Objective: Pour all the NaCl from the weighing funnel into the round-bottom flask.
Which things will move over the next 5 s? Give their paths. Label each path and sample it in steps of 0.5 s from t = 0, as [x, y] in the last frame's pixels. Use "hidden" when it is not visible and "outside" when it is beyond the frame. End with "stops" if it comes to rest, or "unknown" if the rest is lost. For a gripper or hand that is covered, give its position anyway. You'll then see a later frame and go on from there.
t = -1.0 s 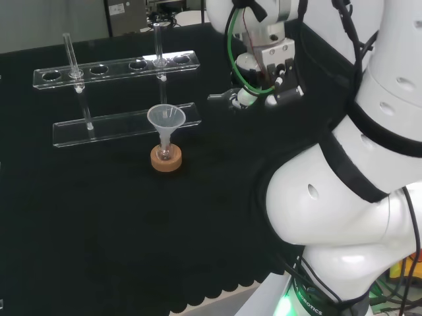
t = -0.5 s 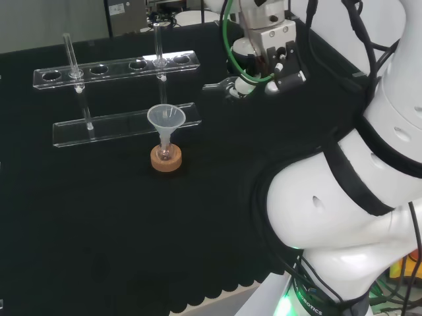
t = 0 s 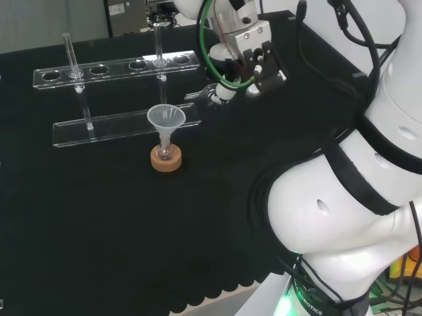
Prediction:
glass weighing funnel: [206, 93] [199, 100] [195, 101] [191, 101] [188, 101] [181, 91] [183, 93] [183, 101] stops
robot's hand: [218, 96] [211, 103] [206, 104] [203, 102] [200, 102] [193, 90] [196, 91] [195, 100] stops

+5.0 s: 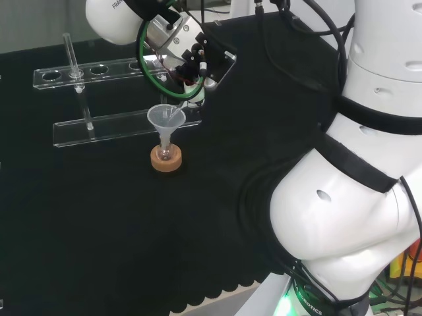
glass weighing funnel: [183, 104] [181, 105] [180, 105] [179, 105] [177, 104] [175, 104] [174, 105] [172, 104] [169, 104] [167, 103] [167, 101]
robot's hand: [196, 98] [195, 97] [193, 96] [192, 95] [190, 95] [188, 94] [185, 93] [184, 92] [180, 91] [177, 89] [180, 87]

